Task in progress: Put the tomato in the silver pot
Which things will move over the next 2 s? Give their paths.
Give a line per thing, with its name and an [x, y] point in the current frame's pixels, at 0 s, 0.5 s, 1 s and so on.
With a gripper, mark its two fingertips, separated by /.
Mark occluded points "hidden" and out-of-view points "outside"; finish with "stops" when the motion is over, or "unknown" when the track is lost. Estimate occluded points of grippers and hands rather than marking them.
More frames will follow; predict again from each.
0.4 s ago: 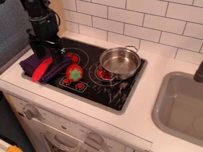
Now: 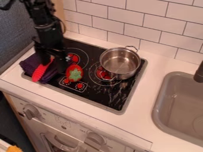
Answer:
red toy tomato with green top: [75, 73] [75, 73] [75, 73] [78, 63] [96, 53]
black robot gripper: [45, 65]/[62, 72] [59, 65]/[76, 73] [65, 76]/[82, 83] [67, 65]/[87, 72] [85, 55]/[105, 63]

